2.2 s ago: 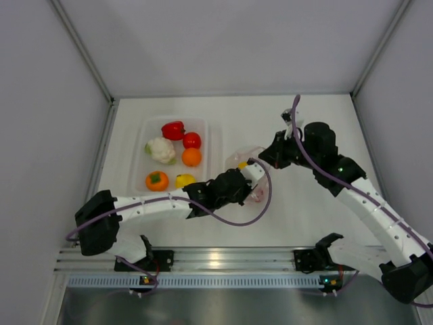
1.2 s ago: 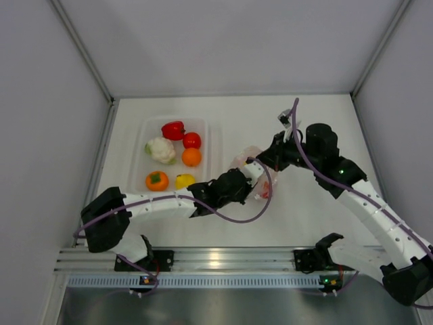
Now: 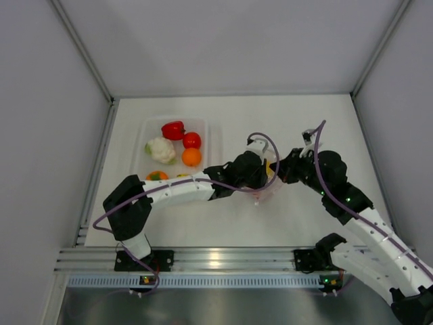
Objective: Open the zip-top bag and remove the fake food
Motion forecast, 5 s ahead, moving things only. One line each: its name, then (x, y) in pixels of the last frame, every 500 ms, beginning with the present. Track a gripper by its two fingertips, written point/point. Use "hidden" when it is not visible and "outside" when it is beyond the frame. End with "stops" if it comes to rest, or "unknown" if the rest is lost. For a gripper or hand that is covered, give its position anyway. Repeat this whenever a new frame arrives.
clear zip-top bag: (264, 176) (264, 176) (267, 177) (270, 175) (269, 172) (266, 171) (251, 165) (235, 165) (230, 166) (234, 167) (236, 166)
red-orange fake mango: (260, 190) hidden hidden (280, 188) (279, 183) (275, 183) (261, 179) hidden hidden hidden (247, 186)
yellow fake lemon: (267, 169) (259, 168) (264, 168) (267, 167) (264, 163) (266, 164) (256, 159) hidden hidden hidden hidden
left gripper: (267, 172)/(265, 181) (275, 181)/(272, 190) (277, 185)/(274, 193) (278, 185)/(275, 193) (279, 179)/(277, 187) (273, 170)/(273, 180) (254, 160)/(260, 173) (237, 156)/(247, 169) (232, 155)/(244, 169) (236, 157)/(249, 172) (235, 155)/(250, 172)
right gripper: (270, 165)/(271, 167) (275, 162)/(276, 164) (272, 161)/(273, 163) (268, 162)/(269, 164) (272, 162)/(274, 164) (273, 162)/(275, 164) (267, 158)/(268, 160) (264, 163)/(264, 166) (254, 172)/(255, 175) (248, 172)/(249, 176) (249, 171)/(250, 175)

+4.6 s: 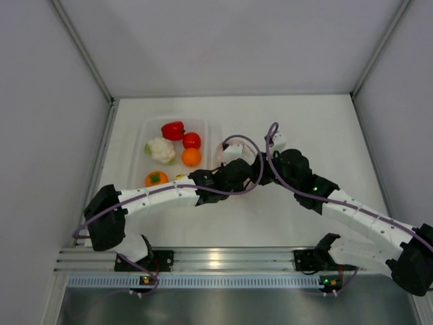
clear zip-top bag: (235, 168) (238, 166) (252, 168) (265, 173) (279, 177) (283, 179) (263, 176) (242, 178) (251, 181) (256, 182) (256, 184)
red-orange fake mango: hidden (249, 187) (268, 195) (278, 198) (288, 201) hidden hidden (255, 201) (253, 204) stops
yellow fake lemon: hidden hidden hidden hidden (293, 171) (291, 173) (274, 174) hidden hidden hidden hidden
left gripper: (237, 158)/(250, 173) (236, 154)/(252, 172) (249, 153)/(264, 174) (264, 157)/(277, 178) (280, 161)/(289, 181) (278, 162)/(289, 184) (254, 158)/(269, 179) (238, 156)/(252, 184) (253, 168)/(255, 196) (260, 175)/(256, 203) (262, 179)/(259, 202)
right gripper: (248, 171)/(249, 175) (250, 172)/(252, 176) (260, 181)/(262, 186) (269, 188)/(271, 192) (277, 194)/(279, 199) (276, 196)/(278, 200) (262, 193)/(263, 196) (251, 193)/(252, 196) (254, 195)/(256, 197) (256, 196)/(258, 198) (262, 186)/(264, 189)

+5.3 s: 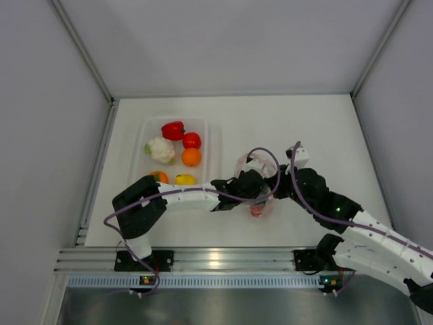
clear zip-top bag: (256, 185) (253, 187) (252, 190) (253, 193) (253, 192) (254, 190) (250, 187) (244, 182) (242, 181) (241, 183) (238, 188)
red-orange fake mango: (256, 207) (253, 207) (252, 208) (251, 208) (249, 205) hidden hidden hidden hidden (244, 186) (245, 186)
left gripper: (262, 182)/(260, 202) (261, 187)/(257, 207) (262, 192)/(255, 212) (257, 189)/(253, 214) (242, 177)/(255, 206) (238, 174)/(261, 196) (233, 170)/(258, 189) (227, 164)/(253, 180) (228, 165)/(251, 180) (235, 173)/(252, 188) (238, 177)/(253, 191)
right gripper: (266, 180)/(267, 183) (266, 173)/(268, 176) (266, 170)/(267, 173) (263, 174)/(265, 176) (263, 178)/(265, 180) (273, 179)/(275, 181) (272, 179)/(274, 182) (268, 179)/(270, 181) (264, 178)/(267, 180) (259, 175)/(261, 178) (255, 180)/(257, 182)

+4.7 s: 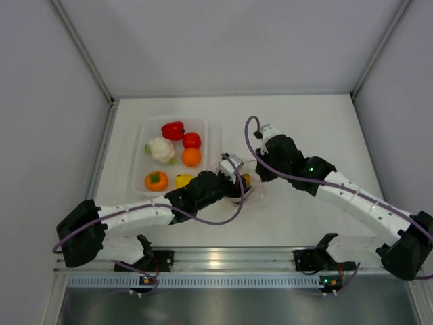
clear zip-top bag: (240, 184) (238, 190) (242, 189) (249, 195) (252, 205) (248, 209) (245, 202) (249, 191) (260, 189) (266, 186) (264, 183)
red-orange fake mango: (244, 186) (245, 187) (247, 191) (248, 195) (246, 190) (246, 177) (238, 160) (218, 152) (189, 160) (172, 165) hidden
yellow fake lemon: hidden hidden hidden (248, 212) (245, 216) (238, 221) (234, 218) (237, 205) (250, 197) (256, 190) (253, 187)
left gripper: (237, 176)/(252, 190) (238, 178)/(253, 192) (242, 180)/(256, 197) (244, 185)/(258, 203) (241, 182)/(257, 194) (238, 167)/(256, 176) (228, 150)/(248, 155) (206, 144)/(226, 143) (178, 153)/(197, 149) (180, 157)/(196, 153) (226, 153)/(238, 153)
right gripper: (258, 175)/(260, 177) (254, 182)/(256, 184) (253, 174)/(255, 176) (255, 176)/(257, 178) (261, 184)/(263, 186) (261, 185)/(264, 187) (260, 178)/(262, 180) (268, 170)/(269, 173) (281, 168)/(283, 171) (287, 165)/(289, 168) (281, 161)/(283, 164)

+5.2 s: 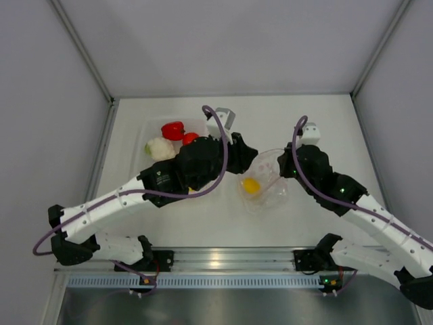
clear zip-top bag: (263, 181) (265, 177) (276, 174) (279, 171) (268, 173) (258, 176) (262, 175) (268, 175) (262, 172) (254, 170) (251, 170)
yellow fake lemon: (251, 185) (254, 188) hidden (280, 175) (267, 175) (254, 175) (259, 172) (264, 169) (258, 172) (252, 177) (248, 179)
left gripper: (248, 150)/(258, 152) (267, 169)/(274, 174) (270, 171)/(276, 175) (276, 166)/(282, 169) (267, 176)/(267, 187) (258, 187)/(251, 204) (268, 183)/(261, 198) (279, 179)/(272, 192) (265, 167)/(266, 181) (251, 154)/(260, 170) (248, 153)/(258, 172)
right gripper: (279, 159)/(280, 162) (281, 157)/(282, 160) (289, 157)/(290, 159) (292, 162)/(293, 165) (276, 162)/(277, 165) (259, 162)/(260, 165) (265, 163)/(266, 165) (272, 164)/(273, 166) (264, 166)/(266, 168) (259, 165)/(260, 167) (259, 169)/(261, 172)

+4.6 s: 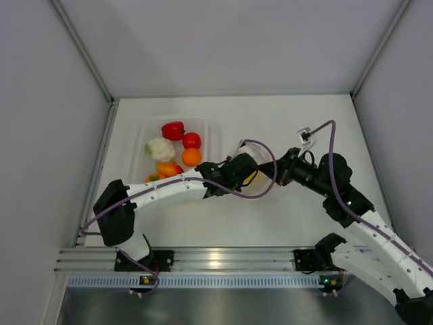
clear zip-top bag: (252, 170) (251, 170) (252, 169) (255, 171) (258, 173) (252, 181) (245, 189) (248, 191) (251, 193) (249, 189) (248, 185)
yellow fake lemon: (250, 177) (248, 180) hidden hidden hidden hidden (229, 191) (234, 203) (238, 215) (239, 210) (239, 204)
left gripper: (247, 153)/(257, 169) (248, 153)/(259, 173) (244, 152)/(262, 177) (252, 161)/(257, 185) (260, 170)/(252, 193) (262, 171)/(254, 190) (264, 171)/(255, 186) (257, 159)/(259, 172) (250, 146)/(263, 159) (257, 144)/(260, 163) (264, 143)/(257, 168)
right gripper: (258, 166)/(259, 169) (260, 171)/(261, 173) (264, 173)/(265, 176) (270, 170)/(272, 173) (277, 167)/(278, 169) (274, 168)/(276, 171) (272, 169)/(273, 172) (268, 162)/(270, 164) (265, 153)/(266, 156) (269, 153)/(271, 156) (274, 154)/(276, 156)

